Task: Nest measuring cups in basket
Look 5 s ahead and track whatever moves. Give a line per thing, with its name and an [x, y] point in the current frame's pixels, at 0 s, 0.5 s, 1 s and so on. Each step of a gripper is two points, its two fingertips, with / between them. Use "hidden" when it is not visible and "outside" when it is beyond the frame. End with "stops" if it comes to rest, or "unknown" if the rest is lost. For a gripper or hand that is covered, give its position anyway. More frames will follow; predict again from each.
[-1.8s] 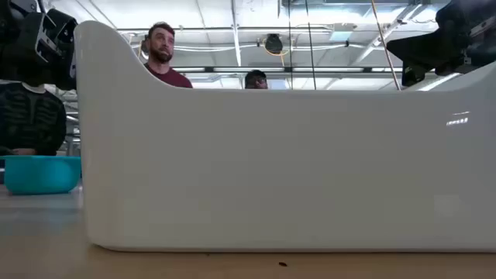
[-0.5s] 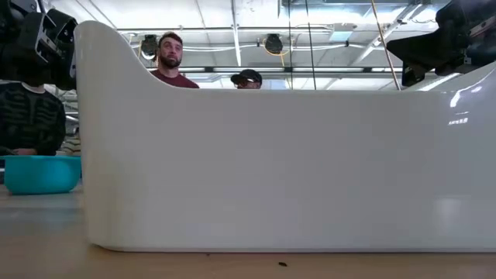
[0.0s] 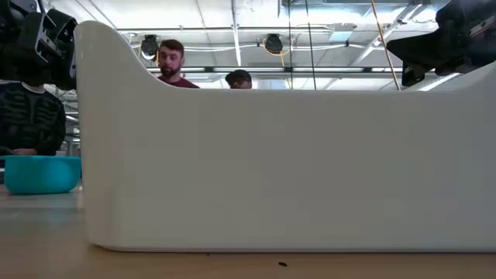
robot's left gripper: [129, 63]/[128, 62] [129, 63]/[128, 62] [129, 62]/[128, 61] [129, 57]/[129, 56] [129, 58]/[129, 57] [129, 62]/[128, 62] [129, 64]/[128, 64] [129, 64]/[128, 64] [128, 71]/[127, 70] [128, 72]/[127, 72] [127, 75]/[127, 74]
robot's right gripper: [390, 56]/[390, 56] [389, 30]/[389, 30] [372, 27]/[372, 27] [385, 39]/[383, 43] [420, 84]/[410, 95] [444, 104]/[433, 115] [451, 107]/[432, 130] [441, 106]/[426, 124] [465, 144]/[446, 153] [453, 153]/[439, 158] [459, 152]/[445, 159]

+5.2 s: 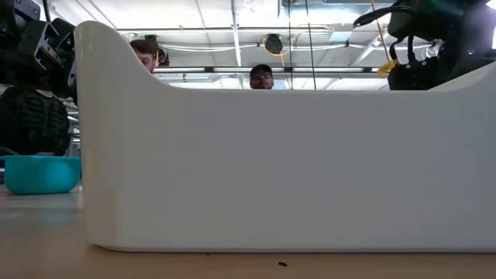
robot's right gripper: [449, 153]/[435, 157] [451, 167]/[440, 167] [450, 167]/[443, 167] [429, 158]/[423, 160] [377, 111]/[373, 116] [320, 91]/[317, 96] [305, 114]/[299, 116] [306, 138]/[300, 138] [309, 143]/[301, 145] [307, 127]/[298, 131] [271, 99]/[274, 105]

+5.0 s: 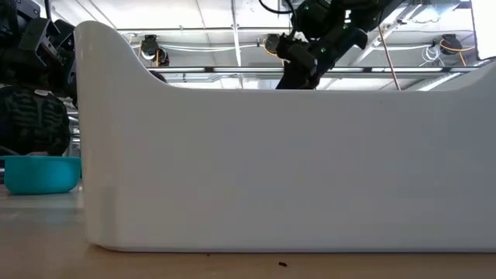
robot's right gripper: [271, 99]/[274, 105] [261, 118]/[266, 122] [259, 151]/[265, 152] [262, 155]/[270, 155] [263, 163]/[271, 162] [263, 166]/[268, 166] [266, 167]/[268, 167] [266, 142]/[269, 143] [298, 108]/[294, 111] [318, 133]/[313, 133] [322, 135]/[314, 137]

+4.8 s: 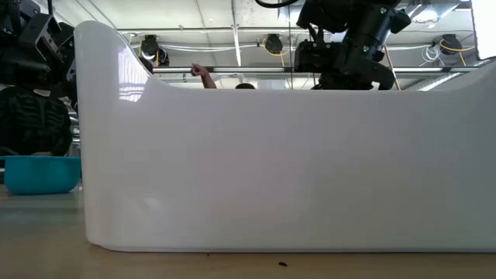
teal measuring cup: [43, 174] [43, 174] [43, 174] [43, 174] [52, 166] [98, 126] [143, 86] [201, 65] [257, 72] hidden hidden
robot's left gripper: [127, 74]/[126, 73] [128, 77]/[126, 70] [120, 67]/[117, 58] [69, 114]/[63, 105] [54, 149]/[44, 143] [44, 158]/[43, 158] [105, 111]/[105, 111] [188, 67]/[188, 67] [248, 74]/[248, 74] [264, 107]/[264, 106] [262, 131]/[262, 131]
robot's right gripper: [320, 138]/[315, 138] [323, 134]/[312, 137] [309, 88]/[302, 96] [309, 74]/[302, 83] [310, 74]/[302, 83] [309, 74]/[301, 83] [311, 76]/[303, 85] [329, 82]/[322, 87] [346, 97]/[340, 98] [360, 80]/[356, 88] [363, 82]/[360, 90]

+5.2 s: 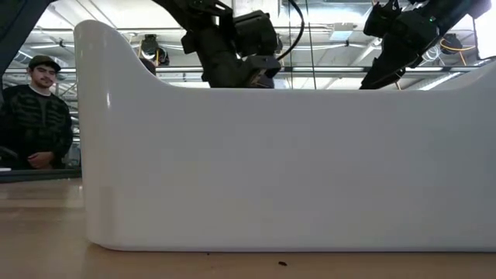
robot's left gripper: [254, 135]/[255, 135] [229, 138]/[229, 138] [225, 137]/[233, 130] [224, 22]/[227, 12] outside [184, 10]/outside [184, 11]/outside [184, 11]/outside [170, 55]/[172, 41] [132, 104]/[137, 96] [124, 112]/[130, 106]
robot's right gripper: [363, 82]/[359, 90] [360, 79]/[357, 88] [358, 78]/[355, 86] [359, 136]/[362, 137] [364, 158]/[366, 158] [364, 172]/[366, 170] [364, 171]/[365, 170] [361, 165]/[362, 164] [330, 120]/[329, 123] [294, 77]/[291, 83] [289, 112]/[285, 114]

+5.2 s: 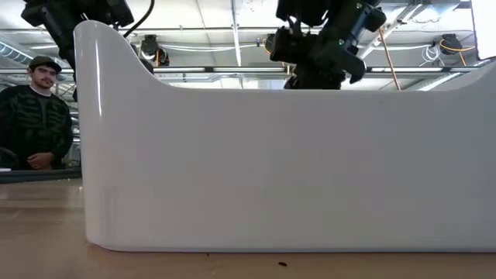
blue measuring cup: hidden hidden hidden hidden hidden hidden hidden hidden [203, 88] [222, 90] hidden
robot's left gripper: [124, 112]/[130, 107] [124, 112]/[130, 106] [125, 113]/[131, 107] [124, 114]/[129, 112] [123, 143]/[128, 142] [114, 162]/[120, 162] [115, 162]/[115, 162] [142, 111]/[142, 110] [178, 92]/[179, 91] [209, 101]/[210, 101] [208, 106]/[209, 106]
robot's right gripper: [291, 127]/[287, 128] [293, 133]/[287, 133] [287, 122]/[281, 124] [289, 82]/[285, 87] [305, 96]/[300, 100] [304, 96]/[299, 100] [304, 96]/[299, 100] [279, 75]/[276, 78] [268, 57]/[265, 60] [257, 86]/[254, 87] [258, 90]/[255, 91]

